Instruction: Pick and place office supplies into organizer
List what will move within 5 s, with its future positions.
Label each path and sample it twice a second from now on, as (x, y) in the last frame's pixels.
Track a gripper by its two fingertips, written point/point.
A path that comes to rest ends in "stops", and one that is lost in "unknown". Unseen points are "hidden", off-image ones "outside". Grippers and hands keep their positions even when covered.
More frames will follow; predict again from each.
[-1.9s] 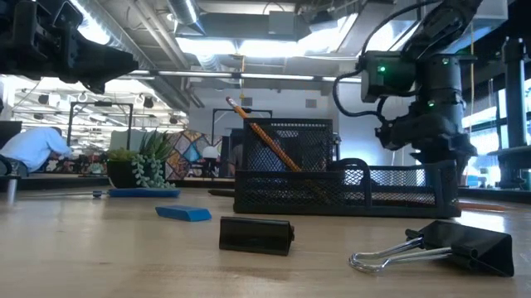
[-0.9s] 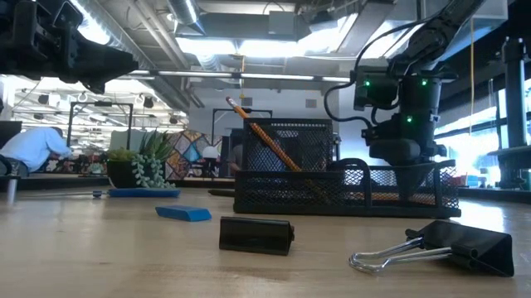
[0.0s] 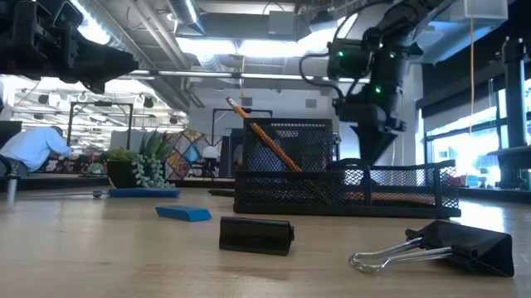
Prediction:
robot's right gripper: (361, 166)/(366, 166) (342, 176)/(347, 175) (337, 169)/(343, 169) (339, 172)/(345, 172) (336, 183)/(341, 182) (332, 187)/(337, 187) (337, 201)/(342, 200) (337, 200)/(342, 199) (340, 200)/(343, 199) (342, 200)/(342, 199) (340, 195)/(341, 195)

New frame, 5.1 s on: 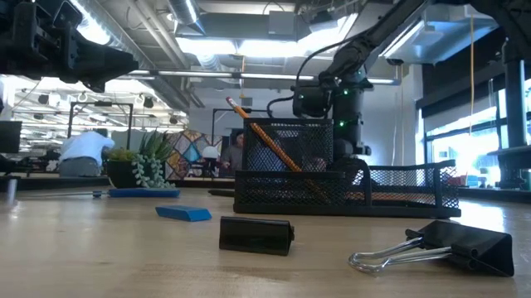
orange pencil: (388, 196) (369, 155) (323, 167) (277, 180) (239, 190) (237, 190) stops
robot's right gripper: (341, 192)/(341, 191) (324, 142)/(324, 142) (300, 18)/(300, 19) (297, 6)/(297, 6) (298, 9)/(298, 9) (298, 8)/(298, 10) (300, 14)/(300, 16) (289, 61)/(289, 63) (284, 117)/(280, 116) (271, 140)/(265, 140) (272, 163)/(264, 161)

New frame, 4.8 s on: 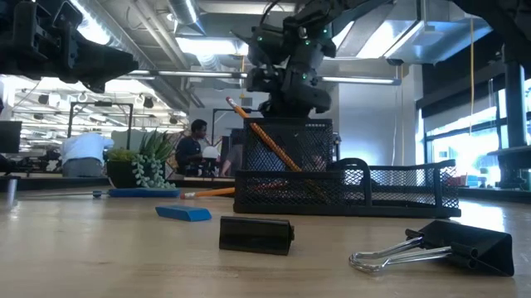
orange pencil: (235, 190) (235, 190) (235, 190) (235, 190) (235, 179) (235, 131) (228, 85) (197, 62) stops
robot's left gripper: (137, 65)/(132, 60) (137, 65)/(132, 60) (137, 65)/(132, 60) (137, 65)/(132, 60) (137, 65)/(132, 60) (139, 71)/(133, 65) (146, 82)/(139, 76) (154, 77)/(149, 69) (157, 71)/(152, 62) (158, 64)/(153, 53) (157, 51)/(150, 39)
robot's right gripper: (274, 151)/(267, 150) (269, 179)/(261, 176) (270, 192)/(263, 188) (269, 191)/(267, 190) (274, 188)/(273, 187) (268, 132)/(268, 132) (256, 98)/(256, 98) (231, 81)/(231, 81) stops

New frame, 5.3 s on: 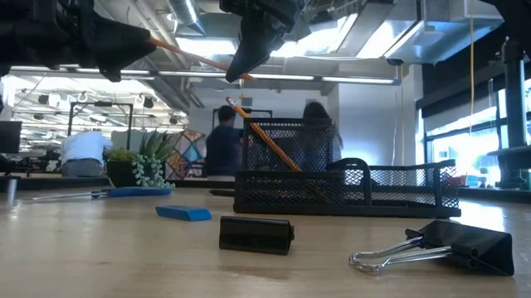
orange pencil: (197, 57) (197, 57) (197, 58) (197, 57) (203, 57) (221, 59) (240, 69) (262, 103) (266, 128) (267, 134) (267, 135)
robot's left gripper: (156, 46)/(151, 36) (156, 45)/(152, 39) (154, 42)/(154, 41) (154, 41)/(153, 40) (151, 37)/(150, 36) (154, 44)/(152, 42) (195, 26)/(194, 24) (224, 64)/(223, 62) (227, 85)/(226, 84) (228, 87)/(225, 83) (221, 58)/(218, 54)
robot's right gripper: (229, 78)/(229, 78) (229, 78)/(229, 79) (229, 78)/(229, 79) (239, 79)/(238, 83) (307, 34)/(297, 52) (335, 60)/(329, 75) (342, 61)/(335, 76) stops

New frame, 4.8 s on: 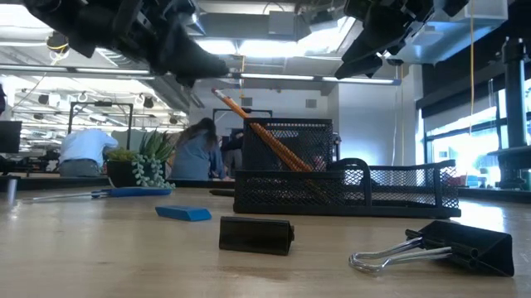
black pen: (252, 195) (252, 195) (252, 195) (252, 195) (252, 195) (252, 195) (252, 195) (254, 195) (258, 187) (263, 178) (268, 159)
robot's left gripper: (227, 70)/(224, 65) (203, 87)/(203, 85) (203, 137)/(203, 136) (224, 152)/(222, 152) (225, 177)/(220, 180) (217, 196)/(212, 198) (216, 196)/(214, 198) (217, 197)/(215, 198) (218, 194)/(217, 195) (225, 184)/(224, 185) (240, 158)/(239, 159)
robot's right gripper: (342, 62)/(335, 76) (343, 62)/(335, 76) (337, 64)/(331, 78) (338, 80)/(332, 94) stops

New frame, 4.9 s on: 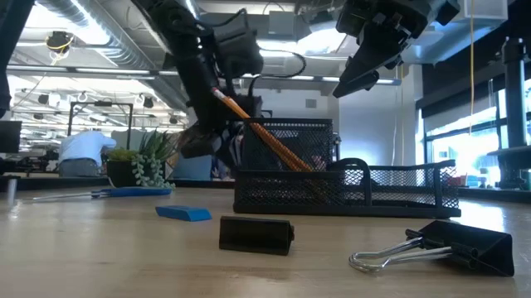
black pen: (267, 171) (270, 108) (272, 95) (273, 82) (274, 72) (273, 74) (273, 75) (277, 73) (283, 68) (287, 67) (290, 70)
robot's left gripper: (235, 165)/(235, 166) (248, 108)/(247, 110) (248, 89)/(248, 91) (247, 71)/(246, 73) (249, 68)/(248, 70) (249, 72)/(248, 74) (250, 72)/(249, 74) (251, 72)/(249, 73) (258, 63)/(257, 65) stops
robot's right gripper: (340, 82)/(334, 95) (341, 83)/(336, 97) (351, 91)/(350, 107) (356, 96)/(356, 111) (361, 103)/(363, 117) (326, 41)/(324, 60) (312, 36)/(310, 56) (283, 50)/(285, 70) (265, 50)/(267, 70) (268, 51)/(270, 72) (269, 61)/(270, 66)

